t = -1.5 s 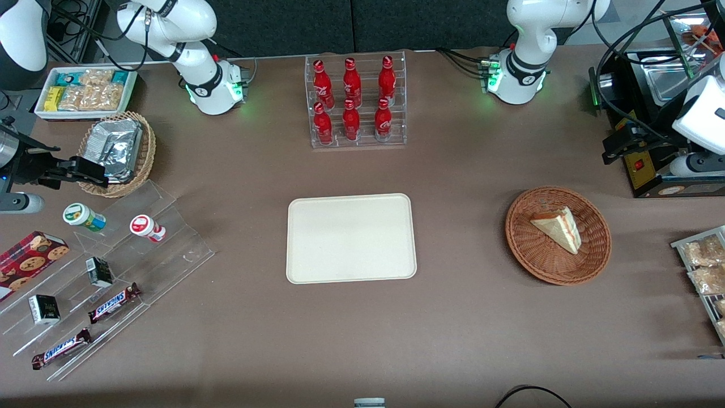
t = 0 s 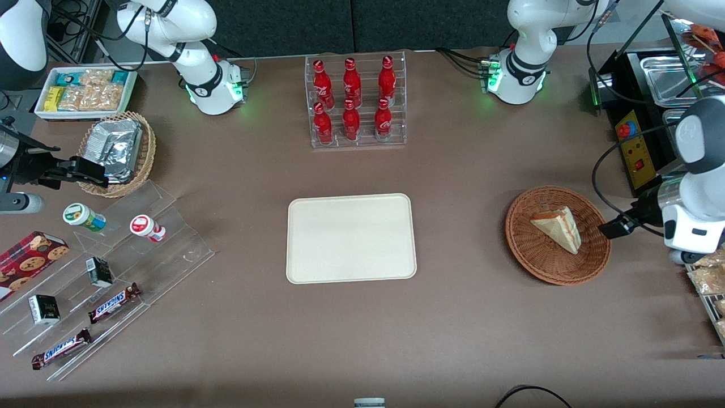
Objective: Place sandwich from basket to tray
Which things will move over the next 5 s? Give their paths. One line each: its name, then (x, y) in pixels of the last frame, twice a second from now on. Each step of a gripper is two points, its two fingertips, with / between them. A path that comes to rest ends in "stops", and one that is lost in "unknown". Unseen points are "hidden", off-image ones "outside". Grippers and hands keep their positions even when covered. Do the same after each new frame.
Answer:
triangular sandwich: (560, 229) (560, 229) (560, 229) (560, 229) (560, 229) (560, 229) (560, 229) (563, 227) (516, 222) (464, 218) (420, 223)
gripper: (603, 229)/(632, 207) (587, 252)/(604, 225) (568, 251)/(584, 226) (561, 243)/(576, 219) (560, 236)/(575, 212) (553, 231)/(568, 207) (554, 227)/(563, 213) (560, 219)/(564, 213) (541, 197)/(548, 192) (461, 190)/(468, 187) (395, 198)/(402, 197)

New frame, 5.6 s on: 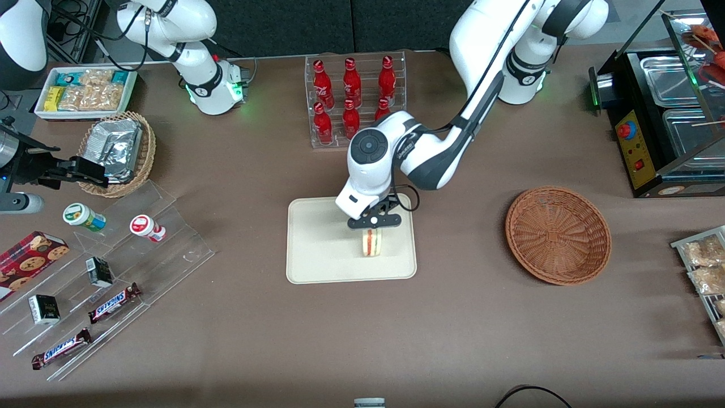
gripper: (370, 216)/(377, 215) (365, 217)/(372, 217) (361, 215)/(368, 214) (359, 216)/(372, 215) (353, 219)/(384, 215) (395, 220)/(432, 209) (491, 199)/(533, 185) (574, 167)/(621, 154) (618, 124)/(669, 119) (627, 113)/(679, 111) (620, 126)/(669, 123)

